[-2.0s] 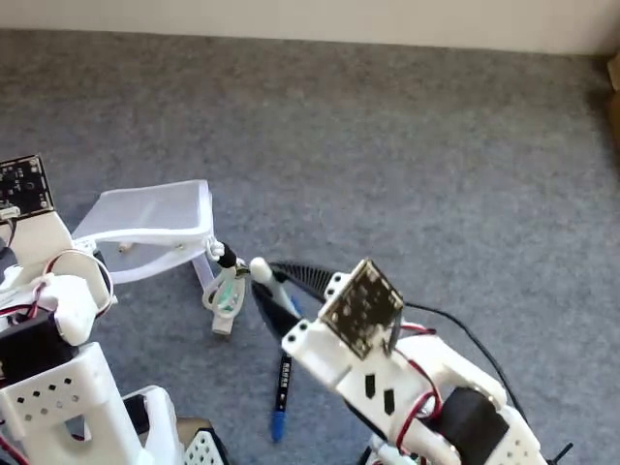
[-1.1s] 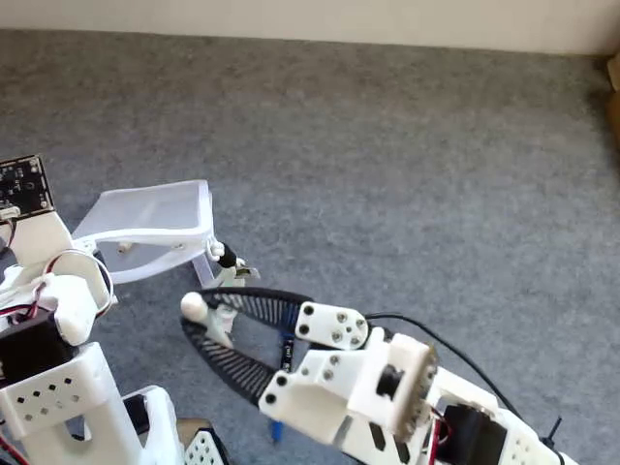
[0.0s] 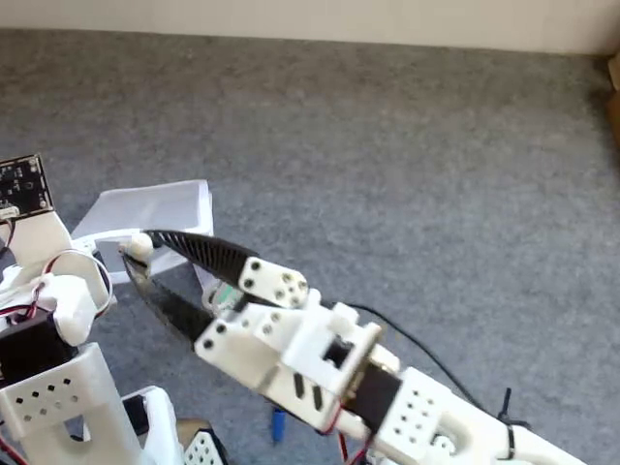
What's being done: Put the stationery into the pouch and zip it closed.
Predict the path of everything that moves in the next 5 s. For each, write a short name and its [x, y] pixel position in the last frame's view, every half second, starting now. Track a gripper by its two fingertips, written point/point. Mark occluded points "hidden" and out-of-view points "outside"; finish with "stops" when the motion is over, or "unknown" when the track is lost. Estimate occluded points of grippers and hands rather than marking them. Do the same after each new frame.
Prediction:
white pen: [144, 257] [138, 249] [138, 248] [142, 244] [147, 232] stops
right gripper: [121, 251]/[144, 232] [111, 242]/[130, 223] [112, 244]/[125, 225] [122, 252]/[137, 228] [124, 255]/[149, 211] [141, 271]/[163, 229] [172, 285]/[199, 245] [245, 288]/[281, 269] [261, 305]/[299, 295] [275, 322]/[311, 317] [277, 326]/[312, 322]

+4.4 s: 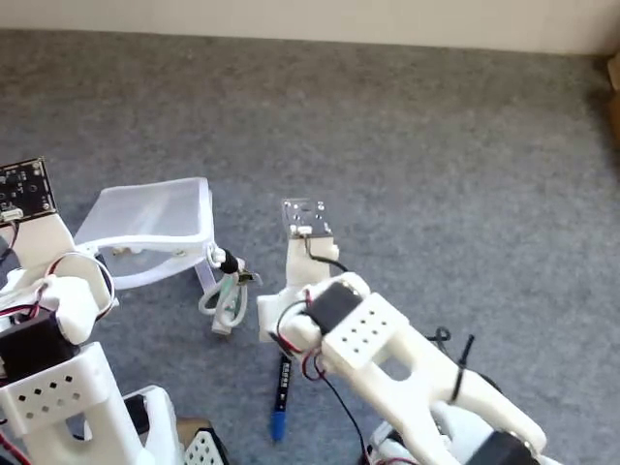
blue and black marker: [285, 370] [285, 370] [285, 370] [295, 366] [298, 361] [289, 343] [271, 302] [214, 286] [158, 264] [126, 240] [131, 245]
right gripper: [274, 322]/[311, 316] [277, 325]/[312, 321] [279, 327]/[311, 325] [287, 324]/[307, 322] [289, 318]/[304, 316] [278, 294]/[297, 288] [257, 250]/[280, 245] [190, 252]/[217, 240] [129, 251]/[158, 230] [96, 228]/[125, 208] [96, 240]/[115, 220]

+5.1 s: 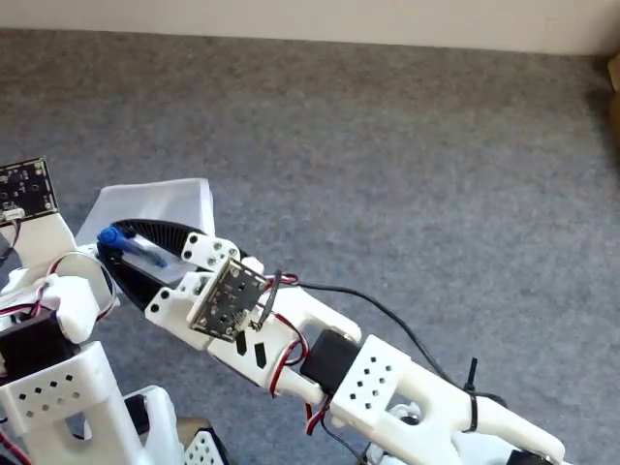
translucent mesh zipper pouch: [148, 232] [148, 233] [149, 232] [149, 232] [148, 232] [148, 232] [77, 245] [62, 252] stops
white pen: [147, 232] [147, 232] [146, 232] [146, 232] [146, 232] [146, 232] [76, 248] [60, 254] stops
blue and black marker: [134, 248] [134, 251] [144, 254] [148, 247] [151, 241] [153, 237] [85, 247] [71, 251] stops
left gripper: [82, 251]/[91, 249] [83, 254]/[92, 252] [83, 254]/[92, 252] [83, 254]/[92, 252] [83, 254]/[92, 252] [83, 254]/[92, 252] [19, 271]/[28, 267] [8, 275]/[16, 271] stops
right gripper: [98, 244]/[113, 224] [107, 256]/[121, 231] [124, 272]/[141, 232] [144, 274]/[166, 236] [164, 275]/[190, 240] [190, 271]/[219, 239] [211, 264]/[246, 235] [216, 281]/[255, 264] [218, 287]/[256, 273] [220, 287]/[257, 275] [226, 287]/[261, 277]

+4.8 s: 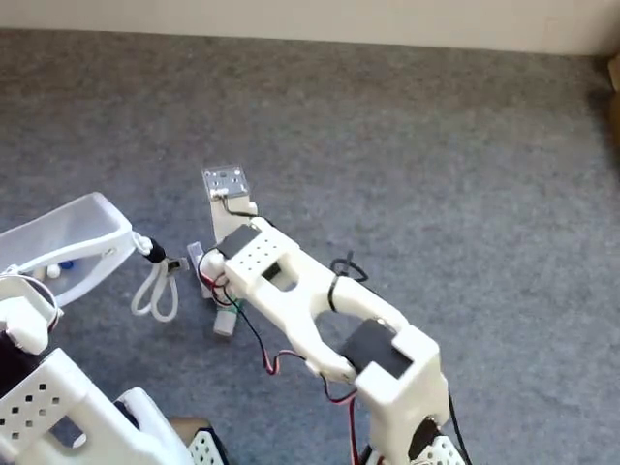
translucent mesh zipper pouch: [62, 252] [62, 252] [62, 252] [65, 250] [102, 235] [150, 224] [177, 223] [185, 227] stops
white pen: [60, 254] [60, 254] [60, 254] [62, 251] [99, 235] [147, 223] [174, 222] [181, 225] hidden hidden hidden
blue and black marker: [71, 251] [71, 251] [71, 251] [73, 249] [109, 234] [156, 224] [184, 224] [191, 227] hidden hidden hidden
green and white glue stick: [232, 297] [241, 299] [251, 301] [248, 295] [250, 288] [255, 281] [247, 270] [217, 258] [196, 242] [181, 227] [175, 230]
left gripper: [7, 275]/[15, 271] [7, 275]/[15, 271] [7, 275]/[15, 271] [11, 272]/[20, 268] [50, 257]/[59, 254] [92, 241]/[101, 239] [112, 233]/[121, 232] [115, 229]/[124, 228] [114, 222]/[123, 221] stops
right gripper: [223, 286]/[260, 275] [230, 288]/[262, 280] [238, 291]/[264, 285] [234, 287]/[258, 279] [233, 277]/[257, 268] [236, 267]/[262, 256] [229, 259]/[258, 245] [203, 255]/[237, 235] [185, 241]/[214, 219] [169, 229]/[192, 204] [158, 232]/[187, 202]

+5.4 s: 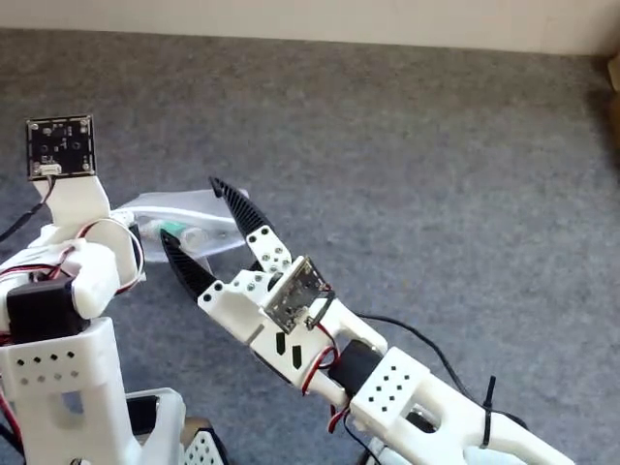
translucent mesh zipper pouch: [182, 225] [173, 224] [163, 223] [148, 223] [105, 227] [77, 232] [60, 236] [47, 241] [42, 243] stops
white pen: [172, 228] [160, 227] [147, 227] [129, 228] [89, 235] [63, 242] [46, 250] [31, 257] [24, 261] stops
green and white glue stick: [175, 233] [163, 230] [151, 227] [136, 224] [110, 224] [91, 227] [76, 232] [58, 237] [49, 239] stops
purple eraser: [203, 269] [203, 269] [203, 269] [203, 269] [203, 269] [203, 269] [203, 269] hidden hidden hidden [260, 284]
left gripper: [112, 218]/[121, 217] [100, 219]/[109, 218] [87, 221]/[96, 218] [70, 223]/[79, 220] [32, 231]/[41, 227] [12, 239]/[19, 235] [2, 248]/[8, 243] outside outside outside outside
right gripper: [162, 231]/[211, 178] [176, 245]/[210, 209] [190, 260]/[210, 239] [201, 275]/[209, 267] [199, 292]/[207, 283] [197, 294]/[213, 283] [195, 286]/[224, 272] [197, 281]/[232, 267] [201, 281]/[238, 264] [218, 285]/[252, 266] [246, 290]/[278, 270]

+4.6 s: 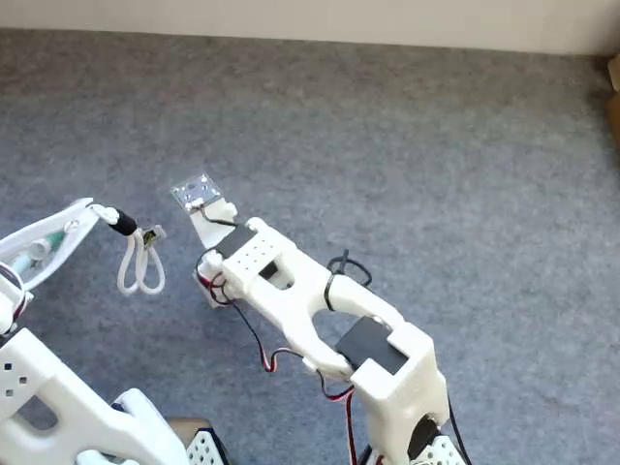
translucent mesh zipper pouch: [42, 245] [42, 245] [42, 245] [42, 245] [44, 243] [58, 233] [80, 225] [113, 220] [147, 215] [160, 214] [161, 214]
white pen: [24, 262] [24, 262] [24, 262] [24, 262] [27, 259] [38, 248] [58, 238] [89, 230] [119, 222] [132, 219] [132, 220]
green and white glue stick: [50, 241] [50, 241] [50, 241] [50, 241] [52, 240] [61, 233] [79, 226] [111, 218] [144, 210] [157, 208] [157, 208]
purple eraser: hidden [260, 284] [262, 283] [262, 280] [265, 278] [277, 285] [276, 288] [256, 286] [236, 284] [216, 271] [197, 251]
left gripper: outside outside outside outside outside outside [16, 236]/[25, 232] [48, 228]/[57, 225] [81, 220]/[90, 218] [94, 217]/[103, 215] [95, 218]/[104, 216]
right gripper: [223, 286]/[256, 266] [252, 291]/[284, 271] [248, 281]/[280, 262] [248, 276]/[272, 260] [250, 273]/[267, 261] [258, 277]/[274, 265] [255, 280]/[270, 267] [233, 279]/[250, 264] [212, 279]/[231, 261] [192, 268]/[212, 248] [174, 249]/[193, 229]

